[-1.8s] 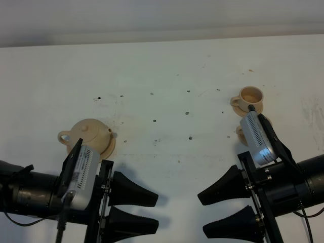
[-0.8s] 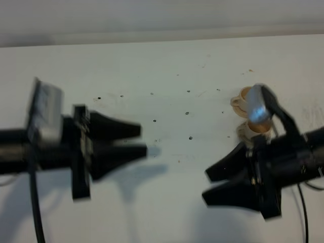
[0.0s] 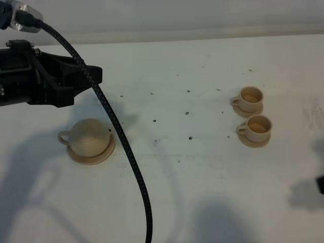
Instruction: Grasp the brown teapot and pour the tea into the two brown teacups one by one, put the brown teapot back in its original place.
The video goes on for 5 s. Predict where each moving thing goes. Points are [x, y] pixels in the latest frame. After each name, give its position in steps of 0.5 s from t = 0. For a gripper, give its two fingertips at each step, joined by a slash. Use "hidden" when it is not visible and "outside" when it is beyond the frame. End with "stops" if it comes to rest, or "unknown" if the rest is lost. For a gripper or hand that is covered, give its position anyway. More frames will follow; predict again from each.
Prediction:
left gripper: [99, 72]/[102, 75] [98, 54]/[101, 57] [115, 52]/[117, 55] [140, 59]/[143, 62] [153, 61]/[155, 64] [144, 73]/[146, 77] [131, 97]/[131, 102] [117, 112]/[115, 120] [88, 120]/[85, 131] [48, 129]/[42, 142] [54, 130]/[49, 144]

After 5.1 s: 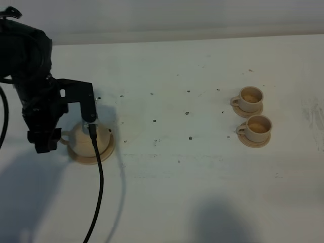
brown teapot: [89, 138] [89, 138] [89, 138] [89, 138] [90, 137] [91, 137] [93, 136] [96, 130] [106, 112] [149, 90] [176, 75]
left gripper: [57, 131]/[52, 145] [65, 131]/[61, 145] [69, 133]/[65, 146] [69, 133]/[65, 145] [67, 135]/[65, 141] [67, 136]/[66, 138] [69, 133]/[69, 135] [72, 127]/[71, 130] [81, 111]/[81, 114] [125, 93]/[125, 96] [153, 81]/[154, 83]

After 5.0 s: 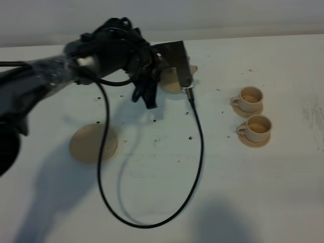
brown teapot: [174, 75] [192, 74] [202, 72] [203, 69] [207, 68] [213, 70] [219, 72] [224, 74] [228, 68] [232, 68] [235, 71]
left gripper: [152, 81]/[152, 84] [170, 79]/[171, 81] [180, 76]/[180, 78] [181, 72]/[181, 75] [185, 71]/[185, 74] [191, 71]/[191, 73] [197, 70]/[197, 73] [203, 69]/[203, 72] [207, 62]/[207, 65] [212, 60]/[212, 62] [217, 60]/[216, 62]

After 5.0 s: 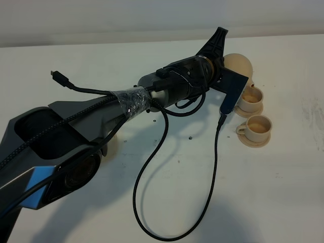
brown teapot: [235, 71] [235, 68] [235, 65] [239, 66] stops
left gripper: [217, 60]/[217, 62] [218, 57]/[217, 60] [218, 54]/[218, 57] [222, 54]/[221, 57] [225, 56]/[224, 58] [226, 56]/[225, 58] stops

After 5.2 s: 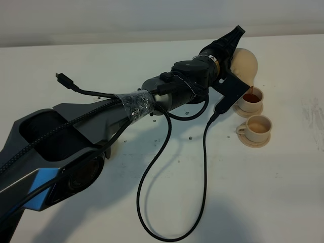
brown teapot: [240, 67] [240, 66] [240, 66] [239, 65] [238, 66] [235, 69] [225, 79] [216, 103] [218, 115] [222, 95] [232, 95]
left gripper: [227, 54]/[226, 56] [227, 54]/[226, 56] [227, 53]/[226, 55] [226, 53]/[225, 55] [223, 54]/[222, 57] [218, 58]/[217, 61] [206, 71]/[205, 74] [195, 99]/[195, 101] [197, 111]/[196, 113] [204, 86]/[203, 88] [217, 81]/[216, 83]

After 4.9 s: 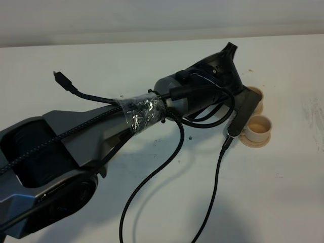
brown teapot: [229, 93] [240, 100] [243, 96] [244, 94] [245, 94] [250, 93] [250, 92] [251, 91] [252, 91] [254, 91] [256, 90]
left gripper: [214, 79]/[213, 82] [226, 84]/[225, 87] [230, 81]/[229, 83] [231, 78]/[230, 80] [234, 78]/[233, 80] [239, 78]/[237, 80] [240, 76]/[239, 78] [242, 76]/[241, 77] [245, 75]/[243, 77] [247, 75]/[245, 76] [250, 74]/[248, 75]

